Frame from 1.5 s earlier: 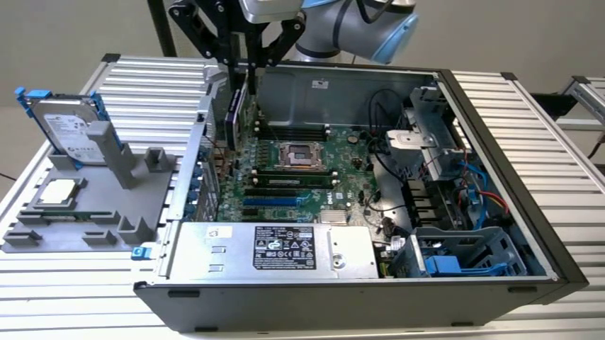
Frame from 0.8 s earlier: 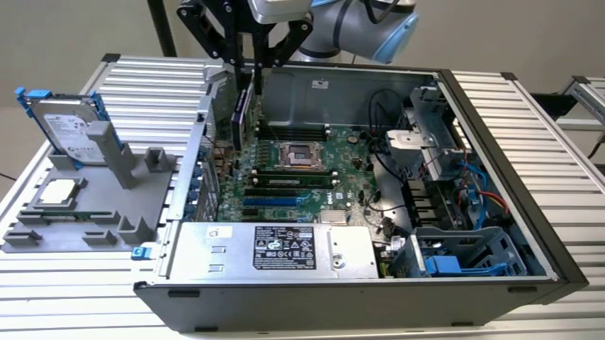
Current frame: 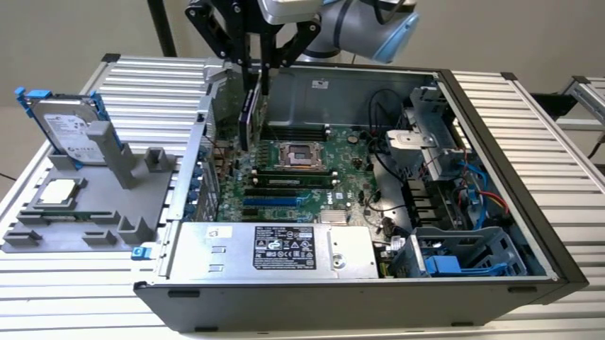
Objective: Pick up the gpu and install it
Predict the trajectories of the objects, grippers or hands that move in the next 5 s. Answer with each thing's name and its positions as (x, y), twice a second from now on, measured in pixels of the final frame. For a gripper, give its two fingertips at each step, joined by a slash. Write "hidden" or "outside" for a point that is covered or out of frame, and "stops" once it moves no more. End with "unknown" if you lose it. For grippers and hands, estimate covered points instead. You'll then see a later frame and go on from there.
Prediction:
graphics card: (253, 106) (258, 106) (262, 106) (266, 106) (270, 106) (276, 106) (281, 106) (286, 106) (291, 106) stops
gripper: (258, 91)/(258, 91) (262, 91)/(262, 91) (266, 91)/(266, 91) (271, 91)/(271, 91) (275, 91)/(275, 91) (280, 92)/(280, 92) (287, 92)/(287, 92) (293, 92)/(293, 92) (295, 92)/(295, 92) stops

